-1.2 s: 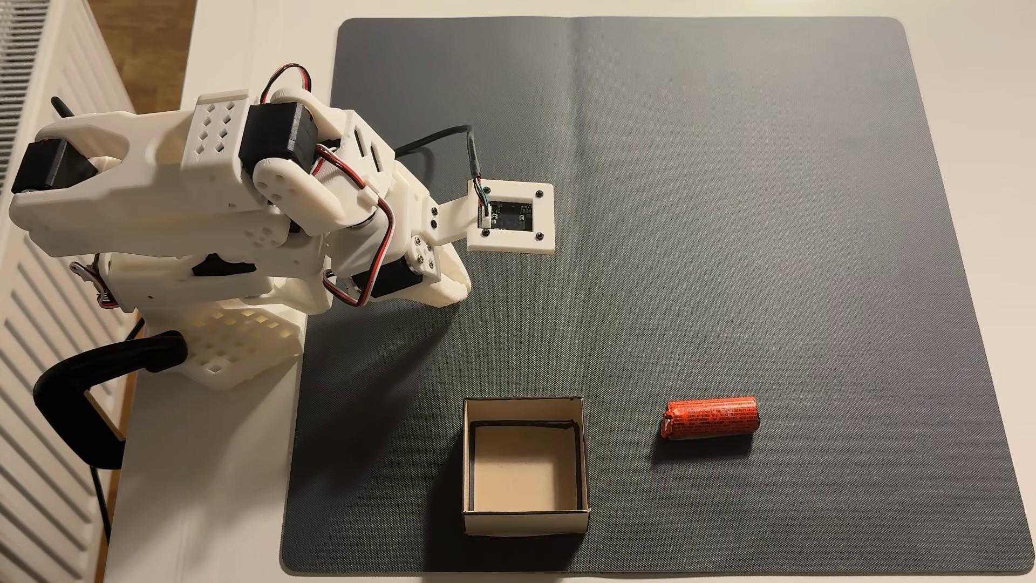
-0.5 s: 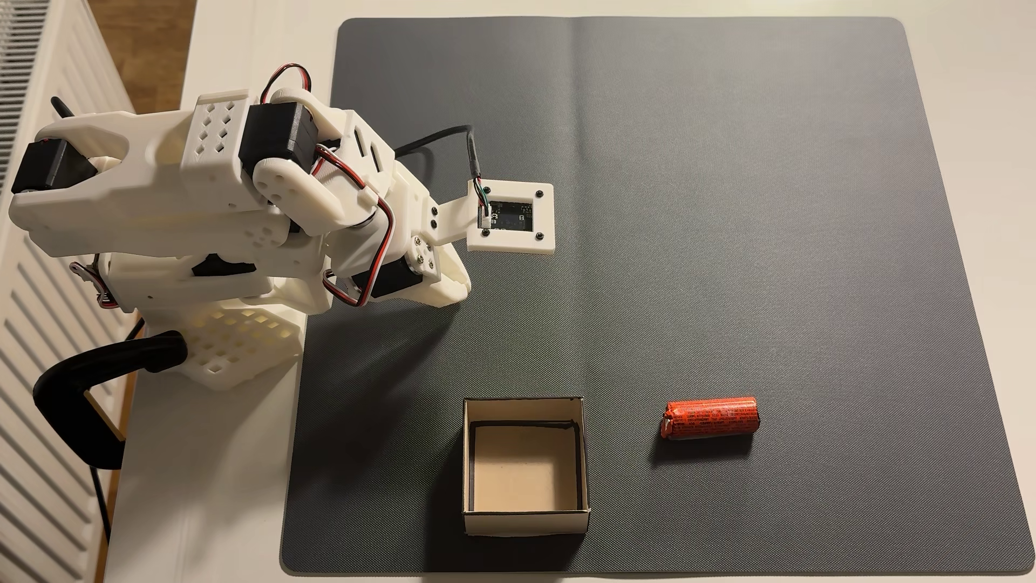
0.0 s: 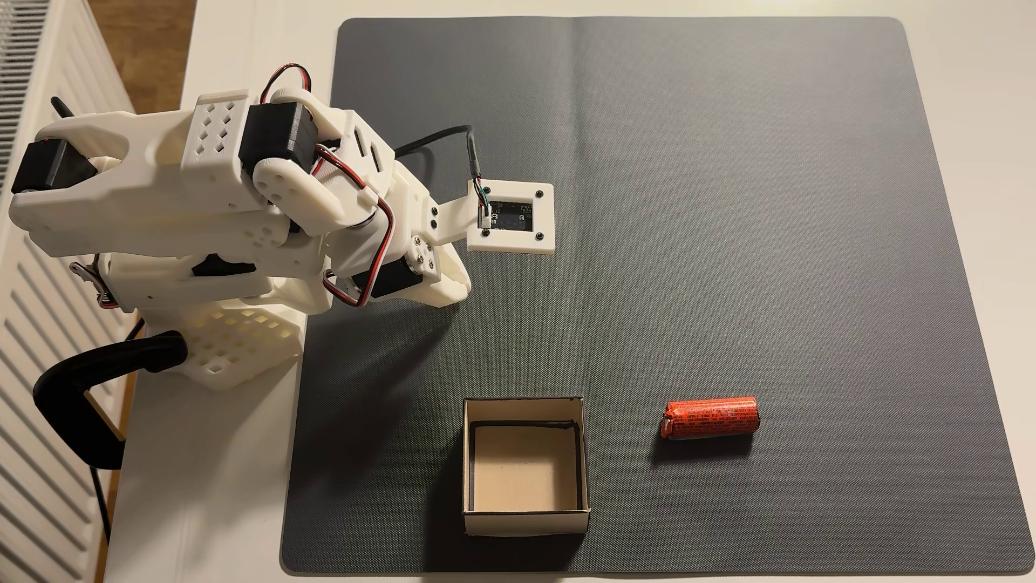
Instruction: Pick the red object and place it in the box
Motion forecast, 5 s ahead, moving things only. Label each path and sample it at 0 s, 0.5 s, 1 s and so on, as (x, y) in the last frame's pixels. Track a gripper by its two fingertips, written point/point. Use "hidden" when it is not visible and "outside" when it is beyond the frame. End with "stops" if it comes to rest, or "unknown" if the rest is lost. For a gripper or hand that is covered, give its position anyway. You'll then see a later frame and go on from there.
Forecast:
red cylinder: (709, 418) (709, 418) (709, 418) (709, 418) (709, 418) (709, 418) (709, 418) (709, 412) (706, 380) (687, 359) (602, 382)
gripper: (482, 318)/(482, 318) (504, 311)/(504, 311) (598, 264)/(598, 264) (658, 339)/(658, 339) (740, 414)/(764, 343) (751, 395)/(771, 304) (725, 412)/(747, 324) (723, 420)/(738, 359) (715, 446)/(721, 425) (725, 370)/(730, 348) (631, 416)/(638, 394)

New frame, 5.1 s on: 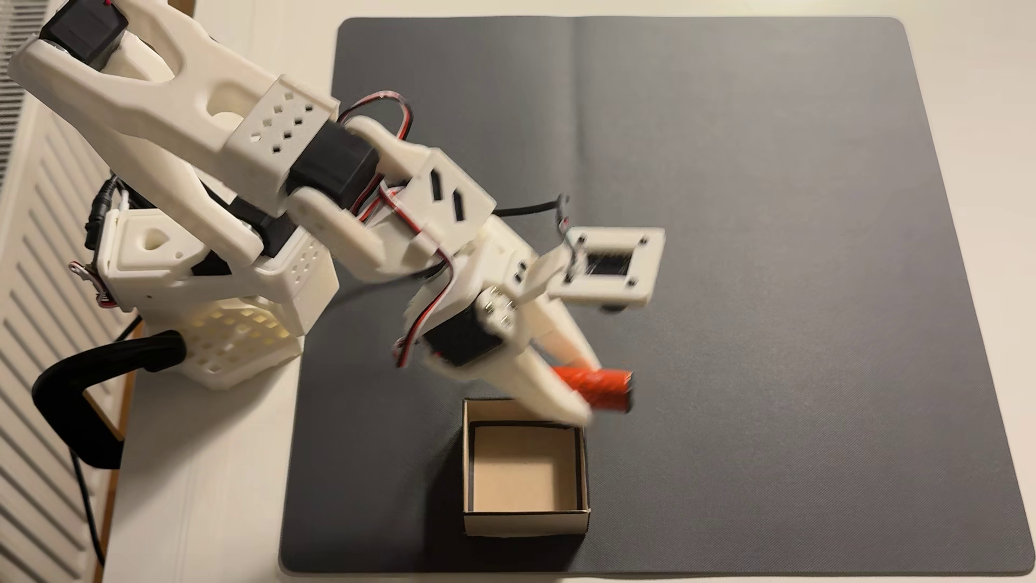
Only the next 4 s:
red cylinder: (584, 387) (564, 413) (544, 439) (527, 460) stops
gripper: (606, 428)/(614, 407) (580, 428)/(589, 407) (576, 432)/(589, 404) (592, 404)/(610, 364) (610, 282)/(610, 282) (573, 273)/(573, 273) (507, 322)/(507, 322) (480, 330)/(480, 330) (484, 314)/(484, 314)

